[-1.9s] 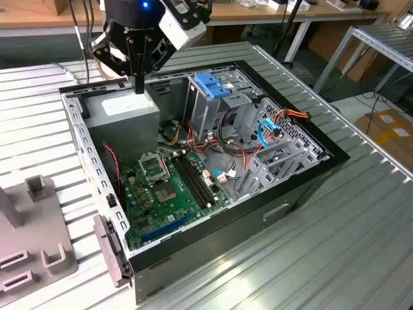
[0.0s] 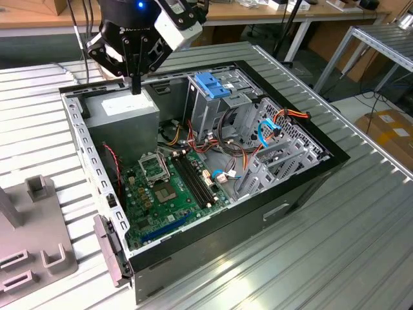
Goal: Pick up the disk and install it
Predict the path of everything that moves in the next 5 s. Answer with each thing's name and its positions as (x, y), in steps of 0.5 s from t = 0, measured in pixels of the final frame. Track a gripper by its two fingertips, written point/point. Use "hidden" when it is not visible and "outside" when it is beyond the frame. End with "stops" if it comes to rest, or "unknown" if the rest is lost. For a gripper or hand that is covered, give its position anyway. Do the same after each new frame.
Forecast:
gripper: (136, 94)/(136, 94) (135, 94)/(135, 94) (135, 94)/(134, 94) (133, 95)/(133, 95) (132, 95)/(132, 95) (131, 95)/(131, 95) (128, 96)/(128, 96) (127, 96)/(126, 96) (127, 96)/(126, 96) (126, 96)/(126, 96) (121, 97)/(121, 97)

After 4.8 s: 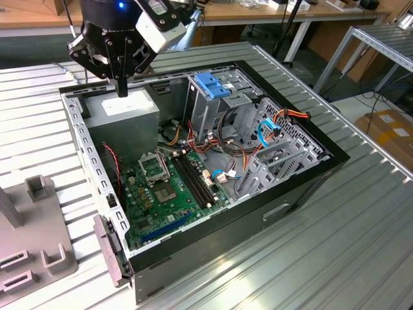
gripper: (124, 97)/(123, 97) (117, 98)/(117, 98) (110, 100)/(110, 100) (103, 101)/(103, 101) (97, 102)/(97, 102) (91, 104)/(91, 104) (88, 104)/(88, 104) (85, 105)/(85, 105) (82, 106)/(82, 106) (79, 106)/(79, 106) (76, 107)/(76, 107)

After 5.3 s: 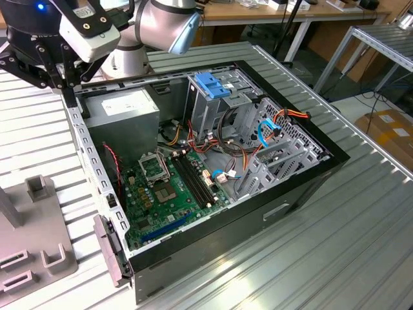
gripper: (73, 108)/(73, 108) (69, 108)/(69, 108) (64, 110)/(64, 110) (61, 110)/(60, 110) (55, 112)/(54, 112) (49, 113)/(49, 113) (45, 114)/(44, 114) (39, 115)/(38, 115) (31, 117)/(30, 117) (22, 119)/(22, 119) (16, 120)/(15, 120)

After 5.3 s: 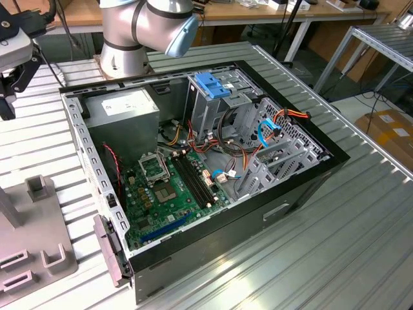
gripper: (11, 121)/(11, 121) (5, 122)/(5, 123) outside outside outside outside outside outside outside outside outside

